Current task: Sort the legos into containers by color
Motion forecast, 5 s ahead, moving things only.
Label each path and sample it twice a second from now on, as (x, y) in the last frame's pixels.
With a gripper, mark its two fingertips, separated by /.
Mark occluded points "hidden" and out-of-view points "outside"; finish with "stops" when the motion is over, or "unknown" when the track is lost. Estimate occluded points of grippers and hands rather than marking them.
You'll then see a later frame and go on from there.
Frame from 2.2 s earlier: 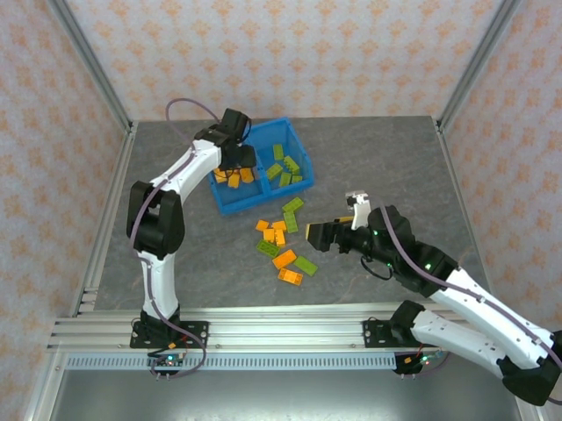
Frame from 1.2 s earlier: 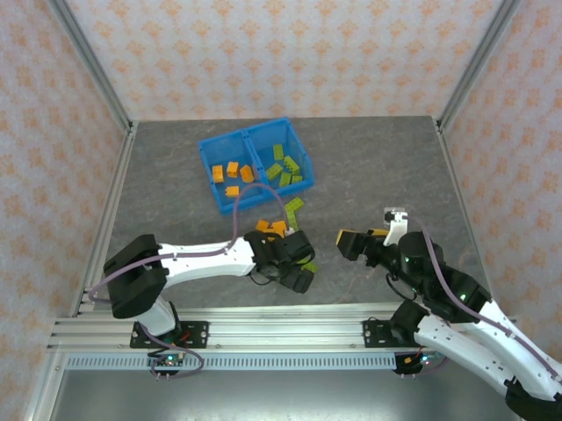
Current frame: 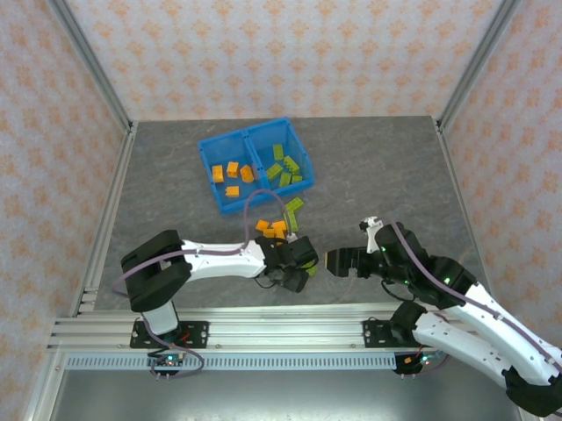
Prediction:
robot's left gripper: (282, 273)/(298, 281) (255, 183)/(274, 186) (234, 170)/(251, 171) (225, 161)/(251, 161) (221, 151)/(249, 163) (241, 212)/(251, 247) (246, 211)/(253, 246) (254, 214)/(260, 251) (248, 208)/(258, 245) stops
robot's right gripper: (328, 257)/(355, 254) (324, 237)/(351, 235) (319, 232)/(346, 230) (320, 229)/(349, 228) (297, 218)/(327, 219) (277, 216)/(301, 217) (285, 217)/(296, 218) (292, 195)/(301, 196) (273, 136)/(281, 136) (268, 133)/(284, 133) (286, 144)/(307, 149)

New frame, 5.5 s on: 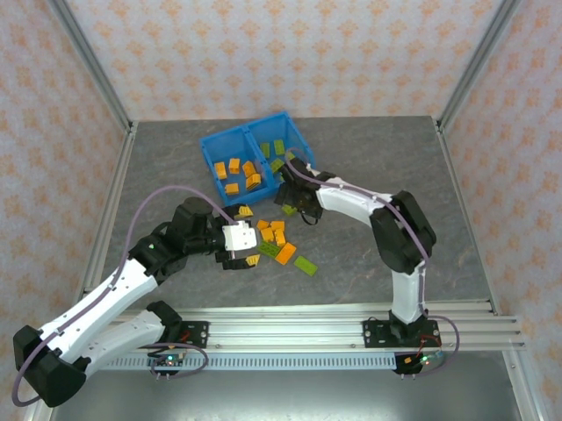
long green lego: (292, 206) (293, 207) hidden hidden hidden (276, 154) stops
robot's left gripper: (253, 217)/(258, 254) (254, 218)/(259, 255) (254, 219)/(259, 256) (249, 208)/(259, 245) (230, 192)/(249, 226) (231, 193)/(250, 226) (249, 215)/(255, 252) (258, 232)/(256, 268) stops
robot's right gripper: (284, 199)/(310, 208) (285, 203)/(303, 209) (300, 210)/(309, 213) (291, 160)/(300, 160) (280, 132)/(289, 131) (273, 128)/(291, 128) (300, 219)/(323, 208) (300, 264)/(320, 245) (293, 269)/(313, 254) (300, 276)/(314, 264) (297, 265)/(304, 260)

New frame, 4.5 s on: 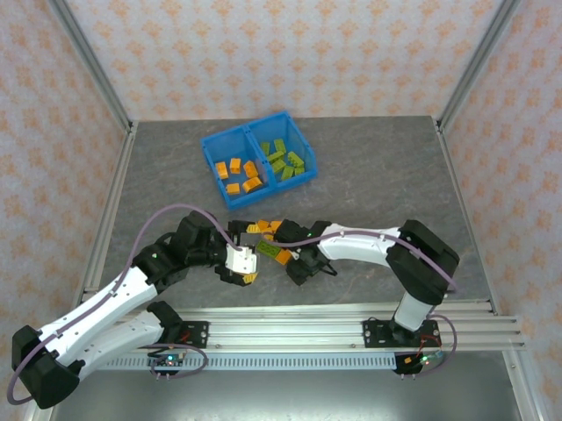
robot's left gripper: (260, 234)/(257, 270) (259, 232)/(257, 269) (256, 213)/(265, 250) (207, 173)/(242, 192) (200, 174)/(236, 189) (259, 207)/(283, 215) (282, 248)/(297, 255) (280, 246)/(295, 254) (282, 252)/(294, 258) (288, 242)/(298, 246) (238, 158)/(247, 156)
robot's right gripper: (300, 276)/(314, 264) (297, 264)/(304, 259) (290, 173)/(297, 173) (280, 146)/(288, 146) (283, 143)/(299, 144) (311, 206)/(335, 204) (322, 220)/(347, 219) (324, 221)/(349, 220) (325, 236)/(350, 235) (328, 247)/(354, 250) (327, 226)/(351, 231)

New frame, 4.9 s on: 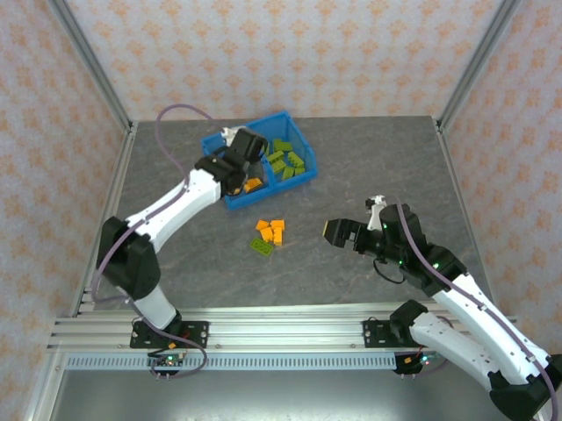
small orange lego: (278, 237) (278, 237) (278, 237) (278, 237) (278, 237) hidden (235, 168) (235, 171) (233, 175) stops
robot's left gripper: (241, 164)/(251, 163) (233, 169)/(248, 166) (240, 173)/(258, 168) (270, 228)/(284, 228) (275, 234)/(283, 234) (276, 203)/(283, 202) (238, 141)/(244, 140) (224, 160)/(237, 157) (236, 158)/(251, 155) (253, 226)/(274, 230) (258, 234)/(273, 237)
robot's right gripper: (327, 227)/(351, 233) (328, 225)/(352, 231) (324, 223)/(349, 230) (324, 221)/(349, 228) (325, 220)/(350, 227) (323, 221)/(349, 227) (321, 215)/(346, 222) (321, 214)/(346, 221) (316, 212)/(342, 220) (311, 214)/(337, 221) (310, 213)/(336, 221)

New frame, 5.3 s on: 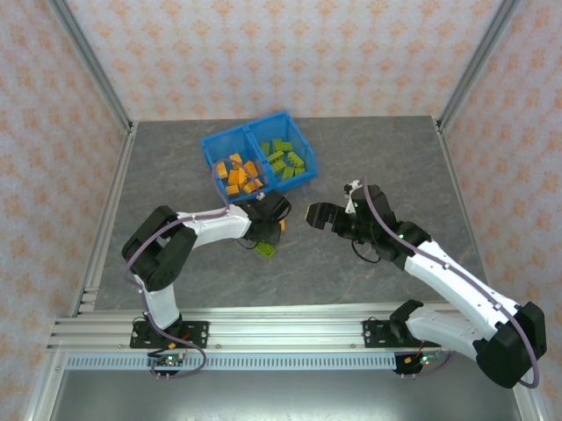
long green lego: (264, 248) (264, 248) (264, 248) (264, 248) (264, 248) (264, 248) (265, 230) (267, 207) hidden hidden (290, 168)
robot's left gripper: (261, 233)/(273, 235) (247, 190)/(259, 190) (226, 149)/(237, 148) (221, 146)/(240, 146) (208, 164)/(241, 167) (222, 246)/(234, 279) (229, 258)/(235, 293) (228, 252)/(236, 287) (222, 212)/(243, 242) (209, 208)/(235, 235) (186, 200)/(220, 205)
robot's right gripper: (310, 213)/(336, 221) (312, 214)/(337, 221) (315, 214)/(340, 221) (318, 215)/(342, 223) (278, 235)/(306, 231) (260, 259)/(283, 247) (263, 254)/(271, 250) (261, 226)/(268, 223) (289, 165)/(296, 165) (282, 156)/(293, 155) (285, 157)/(302, 157)

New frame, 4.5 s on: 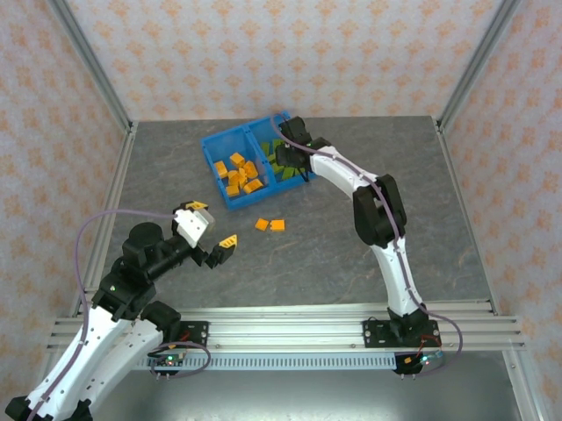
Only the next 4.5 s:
small orange lego: (278, 225) (278, 225) hidden hidden hidden hidden hidden hidden (249, 171) (249, 169)
robot's left gripper: (209, 208)/(235, 235) (186, 201)/(221, 206) (252, 216)/(279, 218) (274, 223)/(296, 222) (269, 225)/(289, 224) (273, 228)/(287, 227) (271, 220)/(283, 218) (231, 146)/(243, 142) (229, 154)/(248, 147) (240, 204)/(263, 205)
robot's right gripper: (281, 156)/(292, 155) (285, 157)/(301, 156) (317, 194)/(339, 198) (323, 209)/(350, 213) (322, 210)/(349, 214) (320, 214)/(347, 219) (328, 225)/(356, 229) (328, 223)/(355, 229) (329, 222)/(356, 228) (322, 224)/(349, 231)

